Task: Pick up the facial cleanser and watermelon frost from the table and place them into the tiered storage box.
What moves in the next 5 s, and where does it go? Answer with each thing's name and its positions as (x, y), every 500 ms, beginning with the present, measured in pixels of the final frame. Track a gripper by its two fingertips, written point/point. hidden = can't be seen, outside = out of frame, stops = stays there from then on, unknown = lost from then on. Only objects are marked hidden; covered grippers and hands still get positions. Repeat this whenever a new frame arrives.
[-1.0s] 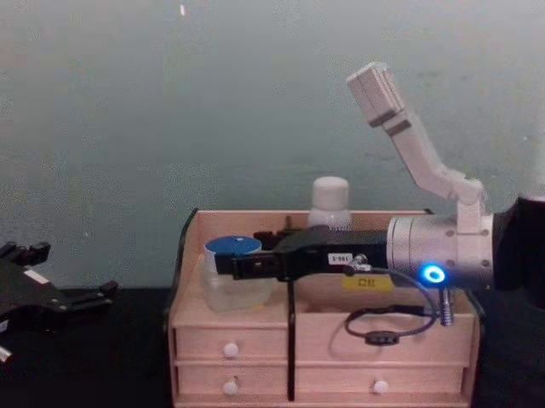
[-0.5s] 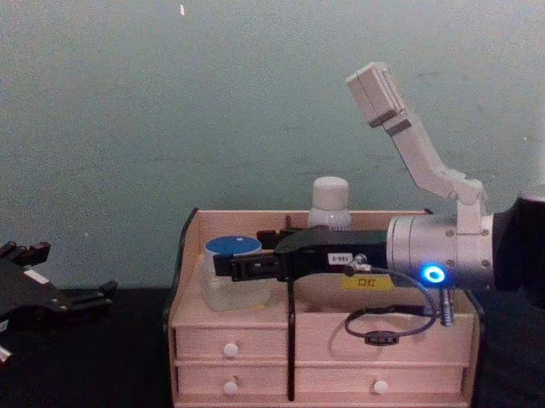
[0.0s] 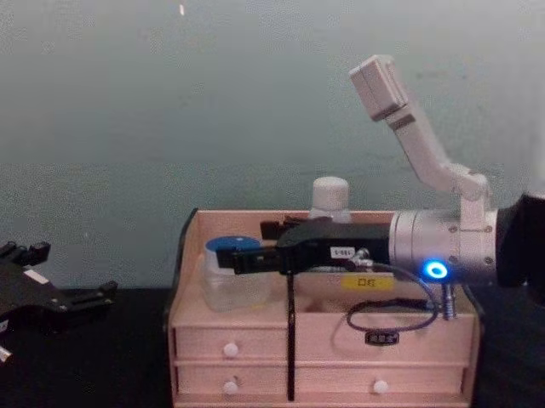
robot's right gripper: (222, 257)/(264, 230) (235, 223)/(280, 197) (295, 251)/(342, 221) (407, 242)/(463, 217) (515, 262)/outside outside outside stops

